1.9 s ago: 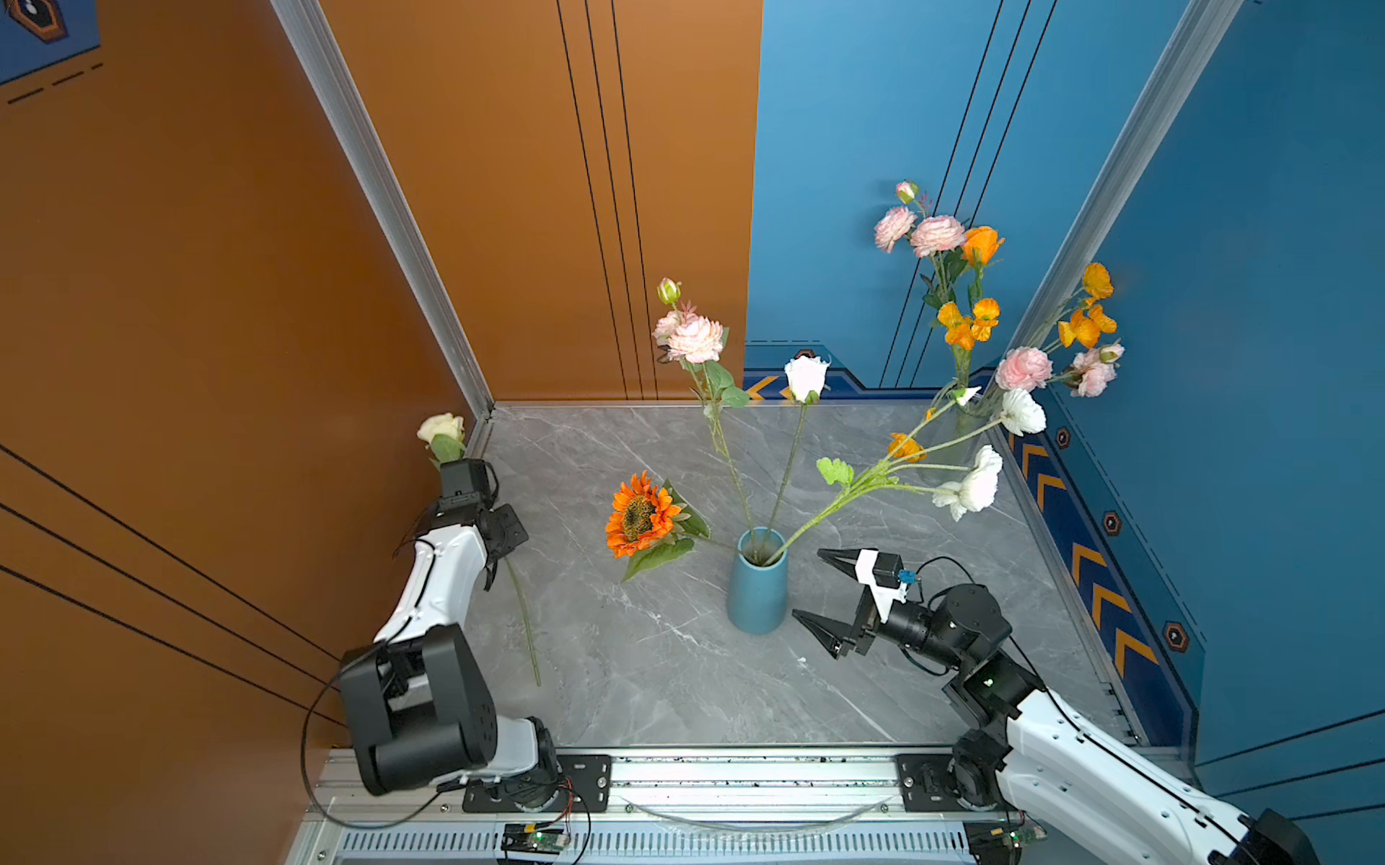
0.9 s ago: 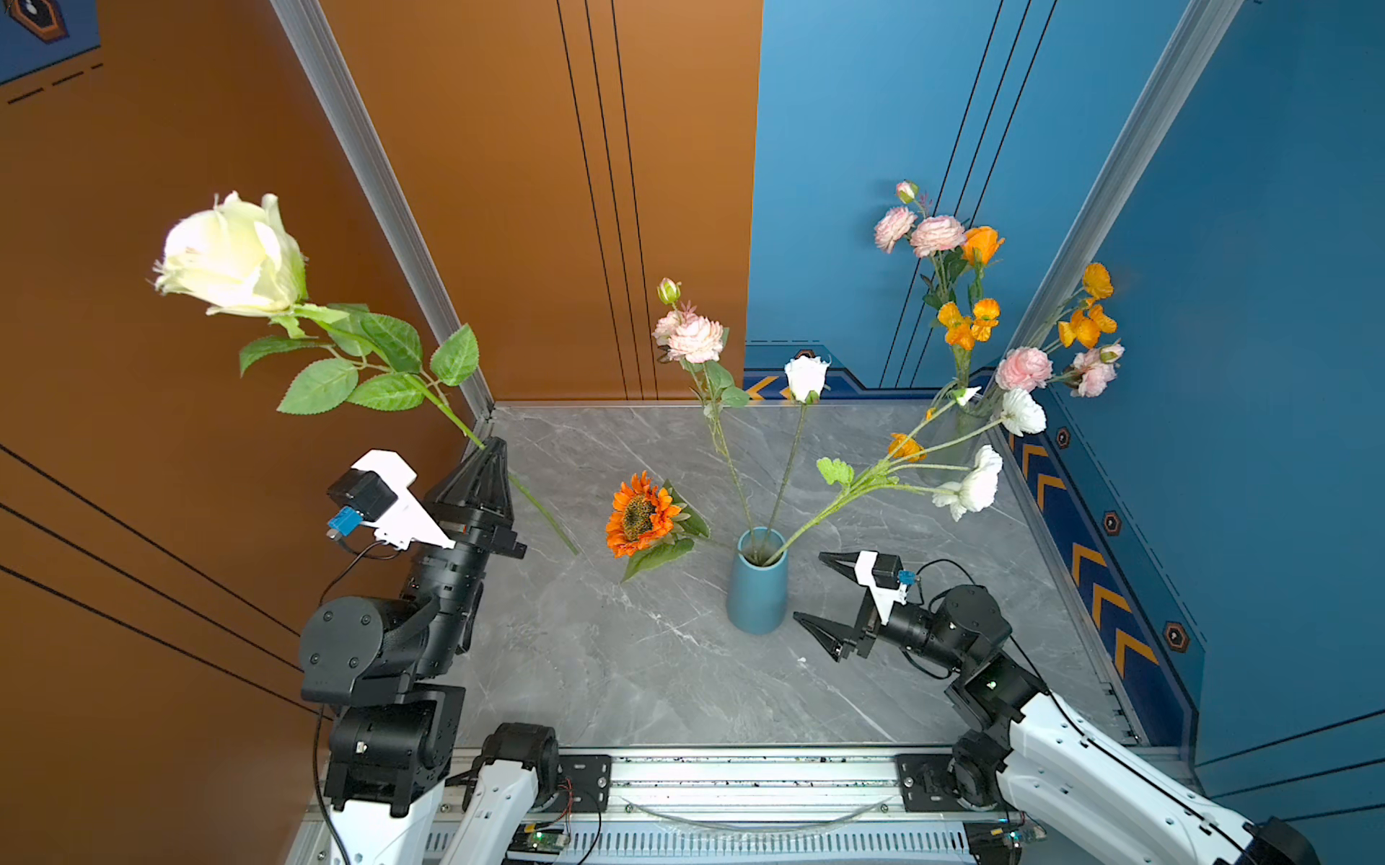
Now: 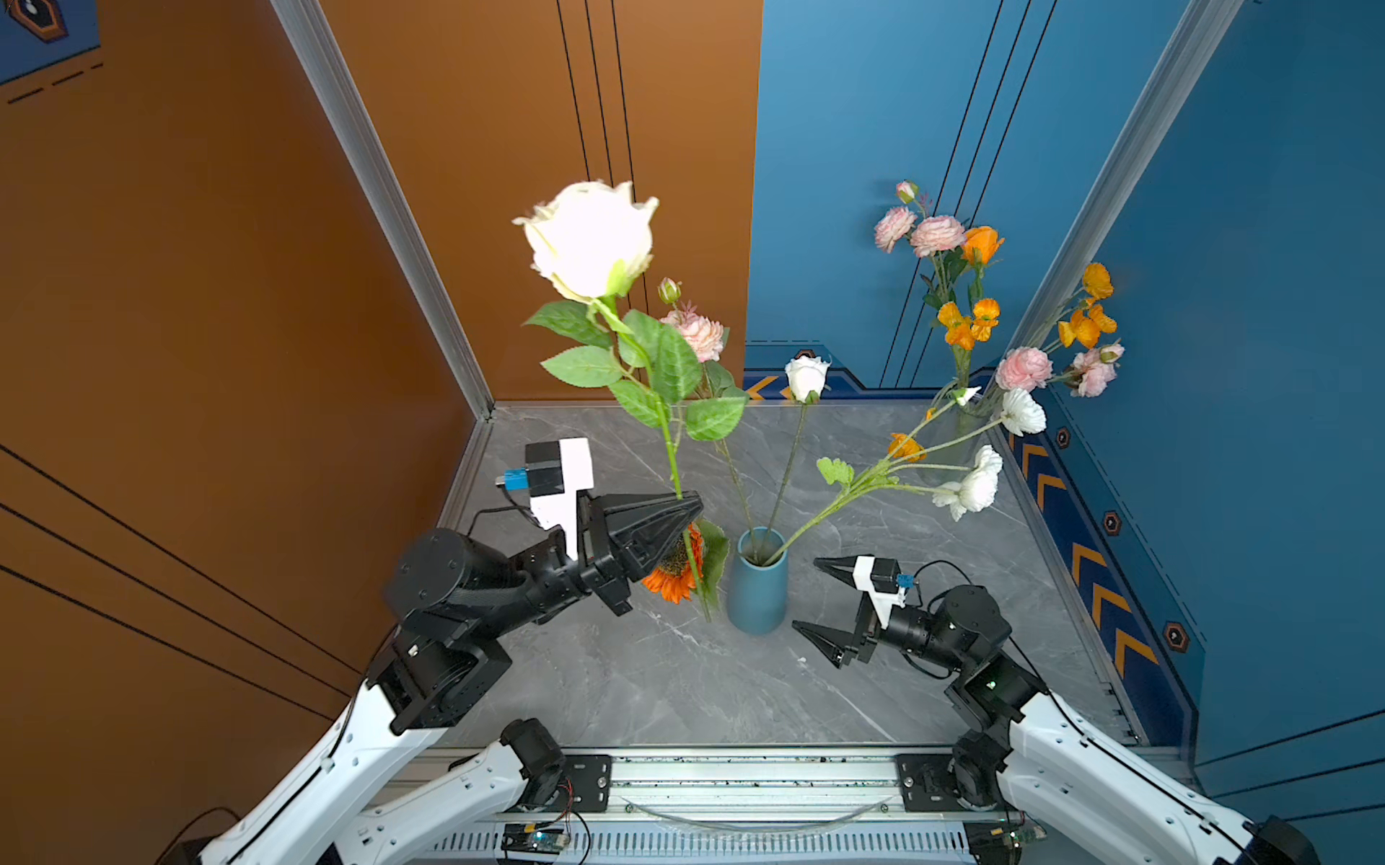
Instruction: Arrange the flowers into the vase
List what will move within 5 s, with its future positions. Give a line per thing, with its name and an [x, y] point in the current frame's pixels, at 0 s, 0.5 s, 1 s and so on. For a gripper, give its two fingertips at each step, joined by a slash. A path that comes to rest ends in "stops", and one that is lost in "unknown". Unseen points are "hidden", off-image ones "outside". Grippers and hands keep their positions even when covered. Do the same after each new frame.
cream rose with leafy stem: [632, 359] [784, 389] [806, 422] [955, 508] [901, 482] [876, 480] [864, 505] [862, 530] [859, 554] [857, 569] [857, 569]
robot's left gripper: [705, 498]/[706, 500] [806, 500]/[808, 504] [769, 512]/[771, 516] [866, 541]/[868, 544] [844, 517]/[848, 519] [816, 509]/[819, 511] [821, 536]/[824, 538] [775, 542]/[804, 553] [743, 546]/[811, 574] [725, 564]/[790, 596] [718, 551]/[774, 582]

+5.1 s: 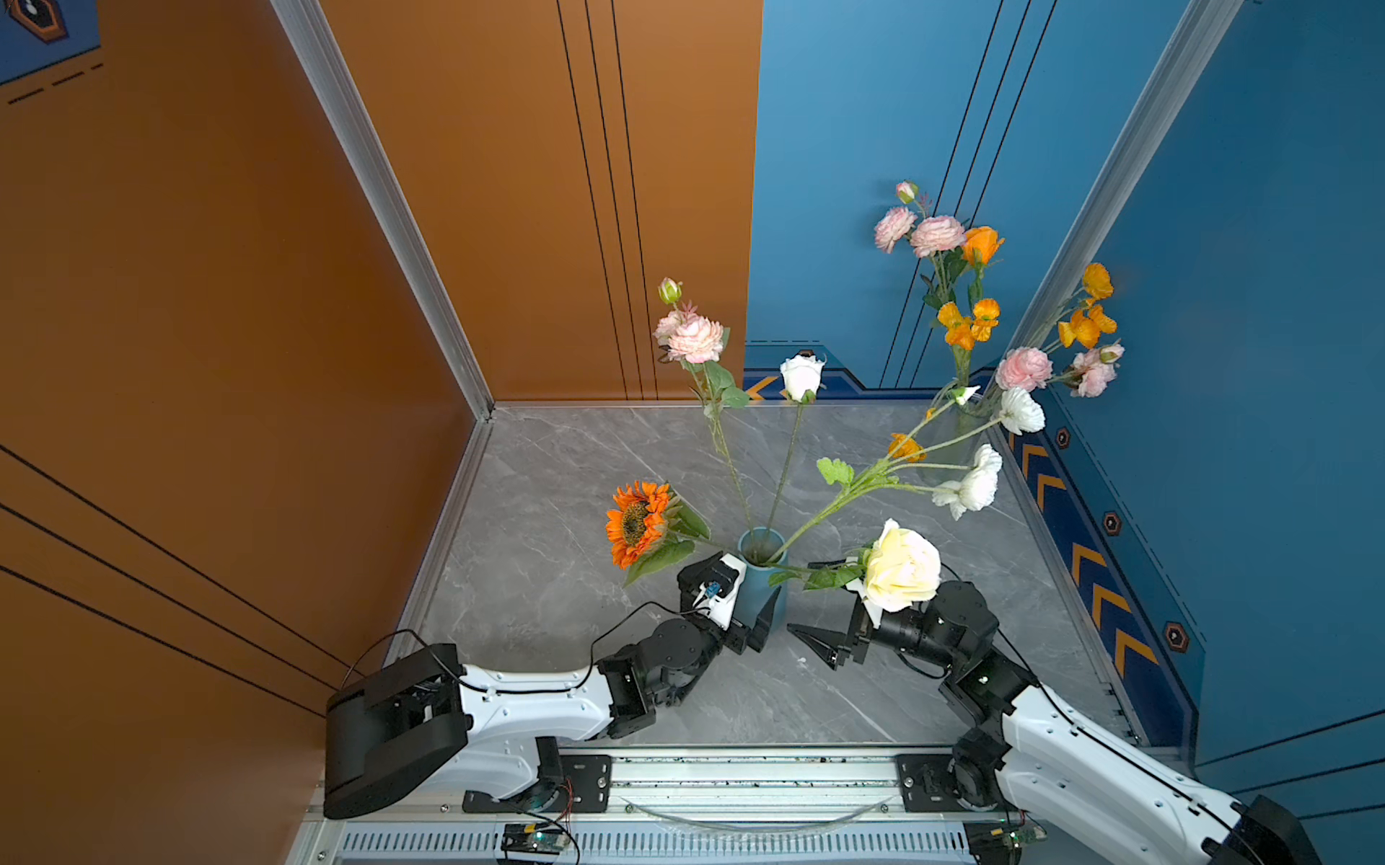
cream rose with leafy stem: [857, 569] [857, 569] [849, 573] [842, 577] [811, 460] [792, 373] [794, 340] [826, 335] [822, 343] stops
teal vase: [757, 582] [757, 582] [754, 582] [751, 582] [732, 513] [731, 454] [749, 424] stops
robot's left gripper: [723, 555]/[777, 588] [737, 540]/[787, 573] [749, 539]/[792, 567] [742, 542]/[785, 572] [711, 487]/[757, 511] [714, 405]/[759, 420] [732, 387]/[771, 399] [745, 378]/[782, 393] [740, 383]/[777, 398] [740, 384]/[776, 399] [735, 368]/[778, 386]
robot's right gripper: [789, 626]/[808, 568] [787, 626]/[807, 569] [787, 626]/[806, 569] [786, 626]/[806, 570] [792, 615]/[814, 558] [788, 589]/[821, 545] [782, 582]/[815, 542] stops

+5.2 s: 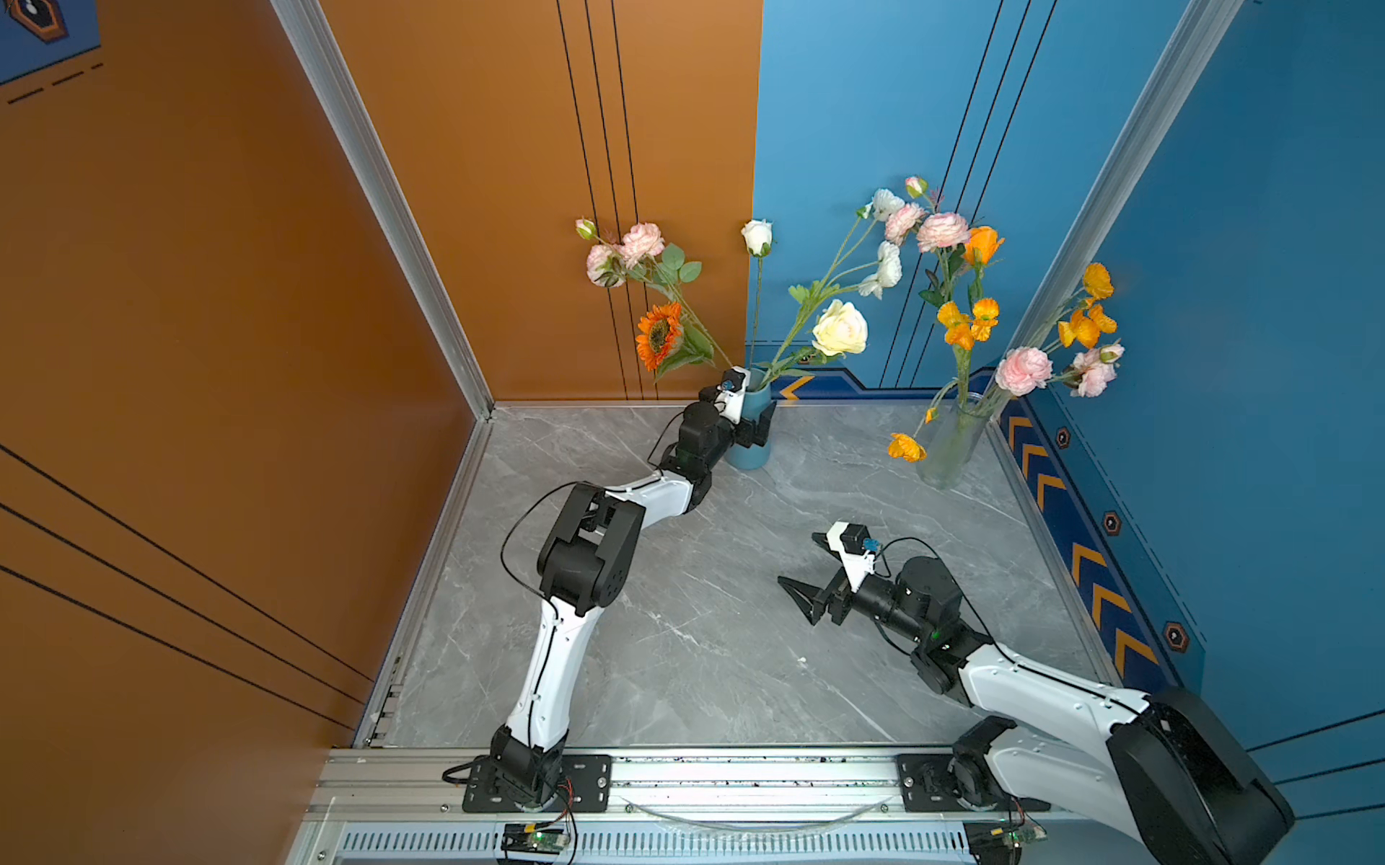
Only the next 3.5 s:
robot's left gripper: [732, 382]/[774, 401] [699, 422]/[747, 440] [559, 521]/[620, 514] [529, 544]/[585, 539] [539, 529]/[593, 526] stops
robot's right gripper: [780, 578]/[813, 537] [780, 580]/[813, 539] [804, 559]/[848, 525] [940, 541]/[1002, 557] [939, 555]/[996, 574] [903, 530]/[957, 535] [888, 513]/[942, 515] [901, 512]/[957, 519]

